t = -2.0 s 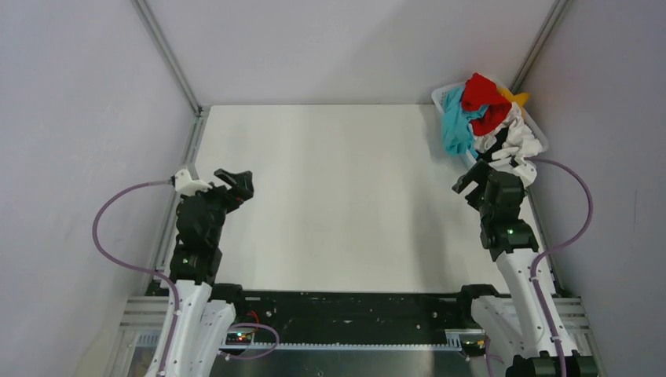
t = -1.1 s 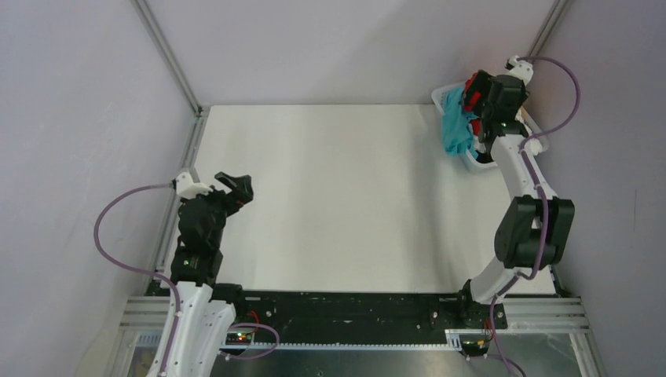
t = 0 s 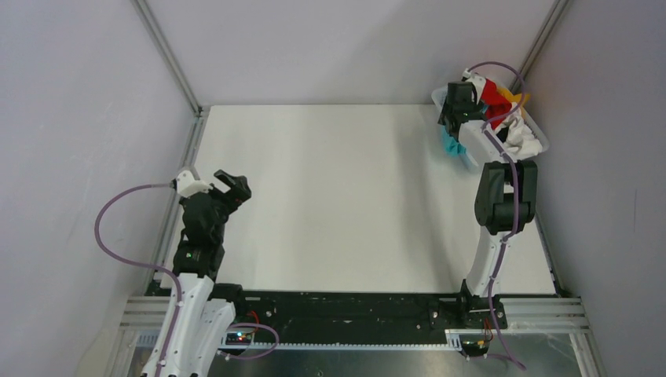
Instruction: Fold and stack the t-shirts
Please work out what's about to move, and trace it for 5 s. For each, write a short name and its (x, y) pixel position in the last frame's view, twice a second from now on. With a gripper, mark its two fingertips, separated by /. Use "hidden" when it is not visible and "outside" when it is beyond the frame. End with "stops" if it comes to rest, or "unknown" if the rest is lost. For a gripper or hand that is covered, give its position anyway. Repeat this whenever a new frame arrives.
turquoise t-shirt: (458, 122) (462, 120) (475, 108) (481, 93) (483, 62) (386, 84) (358, 199) (366, 212) stops
robot's left gripper: (219, 194)/(243, 177) (219, 195)/(242, 178) (219, 195)/(242, 179) (218, 196)/(242, 179) (218, 196)/(242, 179) (221, 195)/(244, 179) (238, 205)/(257, 188) (279, 240)/(303, 230) (291, 258)/(311, 252) (301, 248)/(301, 248) (301, 234)/(301, 234)
robot's right gripper: (451, 119)/(468, 124) (461, 118)/(461, 118) (507, 58)/(507, 58) (527, 1)/(527, 1) outside outside (405, 144)/(407, 145) (423, 186)/(450, 199) (394, 214)/(424, 218) (411, 206)/(440, 213) (414, 201)/(431, 206)

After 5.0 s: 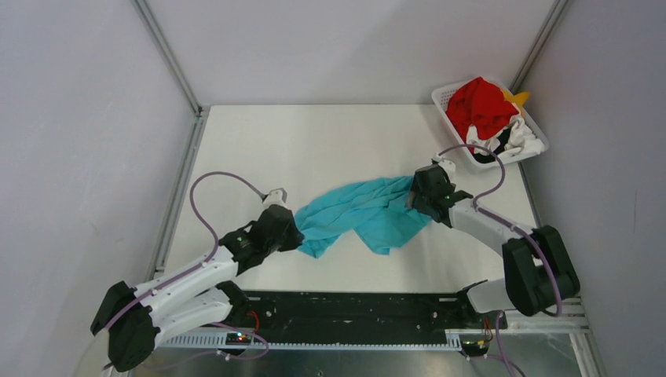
turquoise t-shirt: (366, 212) (363, 211) (373, 185) (357, 202) (356, 223) (360, 224) (361, 223) (360, 220) (356, 204) (354, 189) (355, 187)
robot's left gripper: (302, 236)/(302, 236) (289, 219)/(289, 219) (235, 165)/(235, 165) (178, 166)/(178, 166) (239, 149)/(240, 149) (251, 164)/(278, 155) (271, 205)/(299, 196) (275, 234)/(302, 227) (274, 212)/(300, 202) (267, 196)/(292, 185) (249, 251)/(273, 234)
robot's right gripper: (412, 202)/(433, 207) (431, 195)/(431, 195) (463, 149)/(463, 149) (514, 155)/(514, 155) (440, 146)/(440, 146) (403, 155)/(429, 166) (408, 179)/(435, 190) (390, 185)/(413, 195) (381, 160)/(401, 174) (384, 143)/(405, 155) (415, 189)/(441, 203)

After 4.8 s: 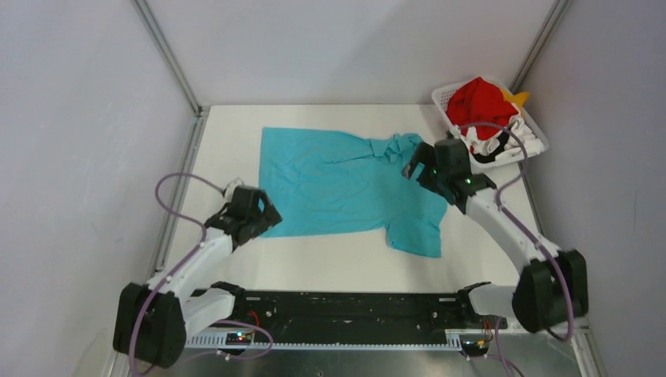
turquoise t-shirt: (355, 187) (355, 187) (355, 187) (355, 187) (355, 187) (355, 187) (348, 180) (349, 164) (348, 193) (345, 223) (344, 237)
robot's left gripper: (252, 233)/(277, 218) (252, 244)/(267, 233) (258, 236)/(267, 230) (262, 229)/(262, 229) (259, 226)/(259, 226) (260, 226)/(260, 226) (259, 222)/(259, 222) (223, 152)/(223, 152) (142, 134)/(142, 134) (131, 153)/(131, 153) (244, 170)/(244, 170)
robot's right gripper: (405, 171)/(430, 184) (425, 195)/(451, 210) (428, 196)/(454, 211) (430, 209)/(457, 224) (422, 246)/(447, 256) (424, 247)/(439, 253) (428, 241)/(428, 241) (456, 143)/(456, 143) (544, 107)/(544, 107) (577, 126)/(577, 126) (471, 172)/(471, 172)

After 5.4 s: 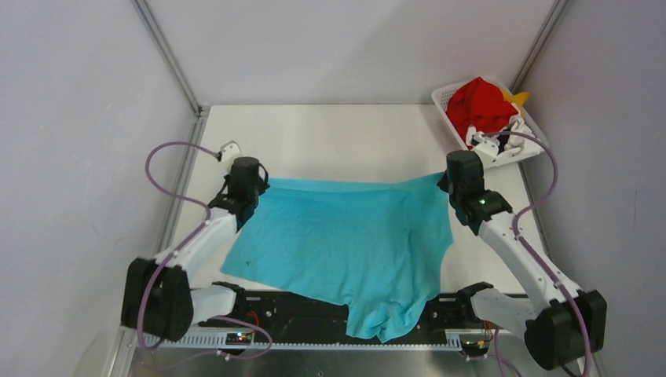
turquoise t-shirt: (346, 245) (340, 237) (341, 220) (340, 208) stops
robot's left gripper: (256, 180)/(256, 180) (257, 161)/(257, 161) (260, 144)/(260, 144) (258, 139)/(258, 139) (246, 135)/(265, 118) (242, 152)/(264, 134) (266, 204)/(291, 192) (265, 208)/(290, 196) (264, 209)/(289, 198) (260, 210)/(285, 198) (253, 223)/(278, 209)
robot's right gripper: (449, 174)/(449, 174) (441, 162)/(441, 162) (427, 135)/(427, 135) (413, 124)/(413, 124) (396, 106)/(415, 117) (393, 134)/(413, 146) (375, 136)/(395, 148) (372, 137)/(390, 151) (357, 112)/(370, 129) (375, 129)/(396, 143) (400, 198)/(425, 209)

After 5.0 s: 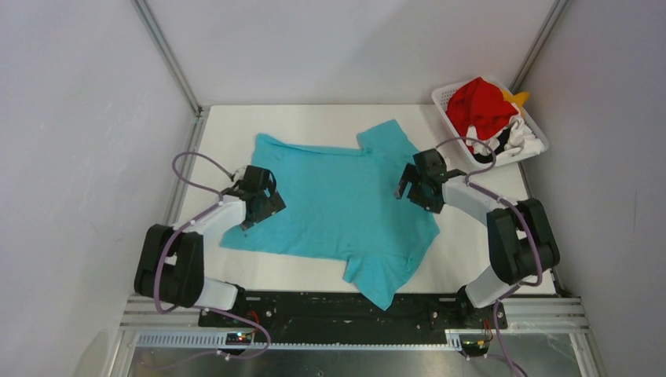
turquoise t-shirt: (340, 204) (341, 199) (342, 194) (342, 194) (342, 194) (342, 194) (342, 194) (343, 197) (344, 207) (344, 200) (344, 190)
robot's left gripper: (253, 222)/(278, 208) (258, 218)/(282, 204) (243, 223)/(267, 206) (228, 254)/(244, 235) (240, 232)/(242, 229) (243, 229)/(243, 229) (242, 231)/(242, 231) (241, 238)/(241, 238) (236, 245)/(236, 245) (237, 233)/(237, 233) (237, 213)/(237, 213)
robot's right gripper: (399, 196)/(425, 207) (407, 181)/(430, 195) (407, 176)/(433, 187) (406, 192)/(435, 200) (408, 192)/(437, 200) (374, 248)/(401, 240) (377, 289)/(394, 279) (394, 284)/(394, 284) (401, 297)/(401, 297) (404, 249)/(404, 249) (412, 209)/(412, 209)

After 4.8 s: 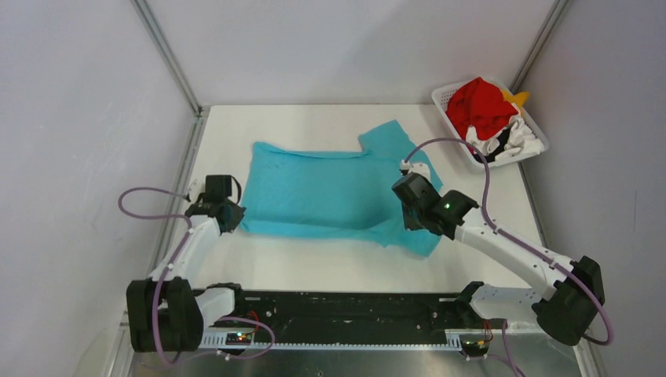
turquoise t-shirt: (344, 192) (342, 185) (342, 183) (342, 182) (342, 182) (342, 182) (342, 184) (344, 201) (347, 230) stops
robot's left gripper: (237, 219)/(237, 219) (236, 205)/(236, 205) (239, 197)/(239, 197) (225, 190)/(241, 167) (243, 196)/(264, 177) (254, 197)/(275, 180) (246, 187)/(264, 168) (245, 213)/(264, 193) (240, 246)/(261, 226) (237, 194)/(258, 174) (241, 194)/(260, 177)
robot's right gripper: (412, 219)/(412, 219) (411, 196)/(411, 196) (415, 190)/(415, 190) (407, 170)/(428, 167) (378, 185)/(403, 188) (366, 193)/(390, 196) (370, 197)/(395, 200) (377, 212)/(402, 216) (389, 249)/(415, 252) (399, 172)/(424, 181) (393, 163)/(418, 171)

